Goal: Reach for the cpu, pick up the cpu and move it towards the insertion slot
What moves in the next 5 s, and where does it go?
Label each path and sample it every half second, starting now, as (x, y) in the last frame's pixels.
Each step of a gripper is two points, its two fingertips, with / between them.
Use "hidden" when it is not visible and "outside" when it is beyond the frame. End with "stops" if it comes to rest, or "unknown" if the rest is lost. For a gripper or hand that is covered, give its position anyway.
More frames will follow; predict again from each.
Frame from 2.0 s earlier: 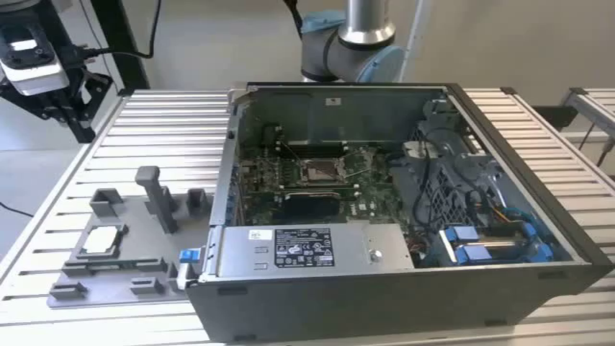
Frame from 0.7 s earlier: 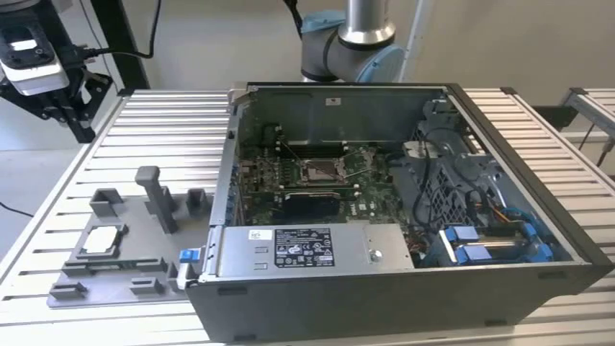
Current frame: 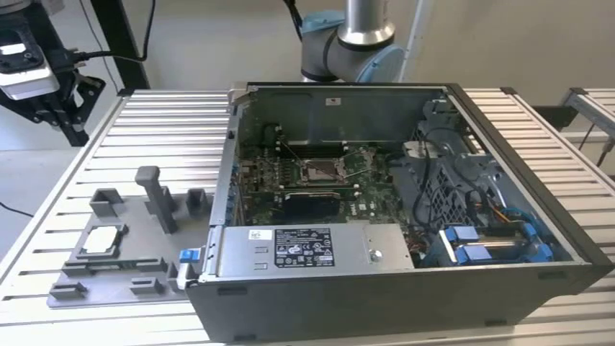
black two-finger gripper: (77, 145)/(84, 144) (73, 150)/(81, 150) (72, 154)/(80, 153) (72, 154)/(80, 153) (70, 154)/(81, 153) (67, 154)/(82, 153) (64, 154)/(84, 154) (59, 156)/(86, 155) (55, 157)/(89, 156) (51, 158)/(91, 157) (52, 162)/(92, 161)

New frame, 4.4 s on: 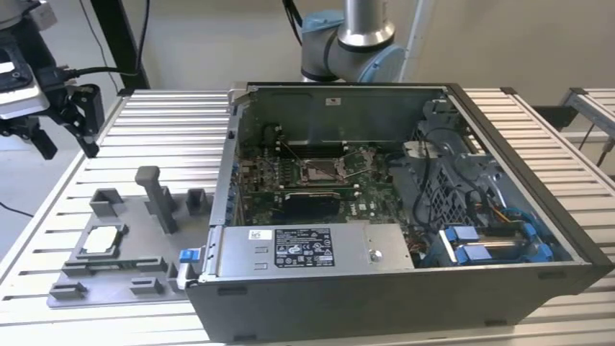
black two-finger gripper: (51, 158)/(90, 157) (52, 161)/(91, 160) (53, 165)/(92, 164) (54, 169)/(93, 167) (55, 173)/(94, 171) (57, 175)/(95, 173) (58, 177)/(97, 176) (59, 179)/(98, 178) (61, 181)/(98, 179) stops

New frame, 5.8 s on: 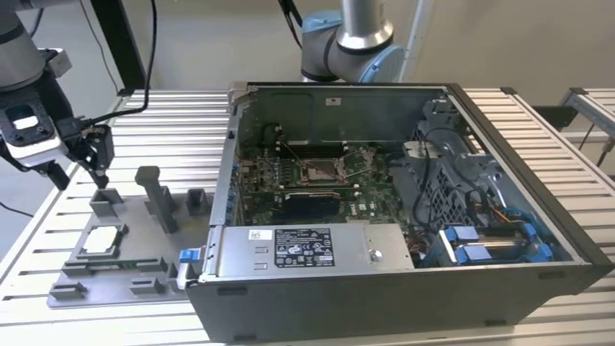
black two-finger gripper: (64, 189)/(101, 187) (64, 193)/(101, 191) (65, 197)/(102, 195) (66, 199)/(103, 198) (66, 202)/(104, 200) (67, 204)/(104, 203) (68, 208)/(105, 206) (68, 212)/(104, 210) (68, 217)/(104, 215) (69, 221)/(105, 219) (71, 225)/(106, 222)

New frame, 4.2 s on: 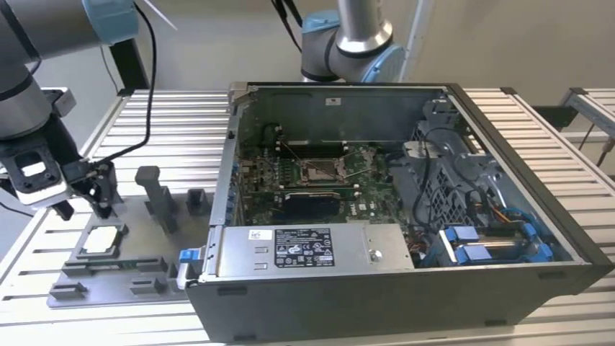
black two-finger gripper: (68, 219)/(104, 217) (70, 223)/(105, 220) (71, 226)/(107, 224) (73, 229)/(108, 226) (75, 231)/(110, 228) (76, 233)/(111, 231) (78, 236)/(112, 233) (79, 238)/(114, 235) (80, 239)/(114, 236) stops

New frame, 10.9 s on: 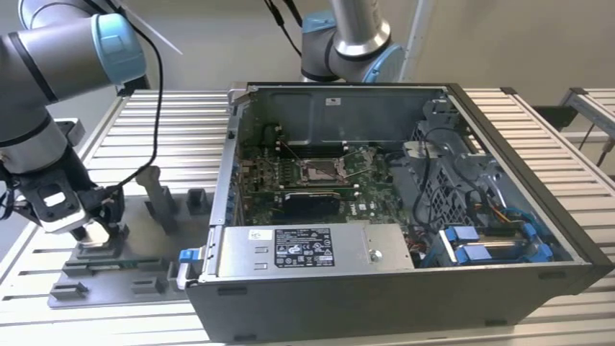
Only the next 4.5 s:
silver square CPU: (94, 233) (93, 231) (92, 230) (91, 229) (90, 227) (88, 226) (87, 224) stops
black two-finger gripper: (81, 237)/(110, 235) (80, 236)/(108, 234) (78, 235)/(107, 233) (77, 233)/(106, 232) (76, 232)/(105, 230) (75, 231)/(105, 229) (74, 229)/(103, 227) stops

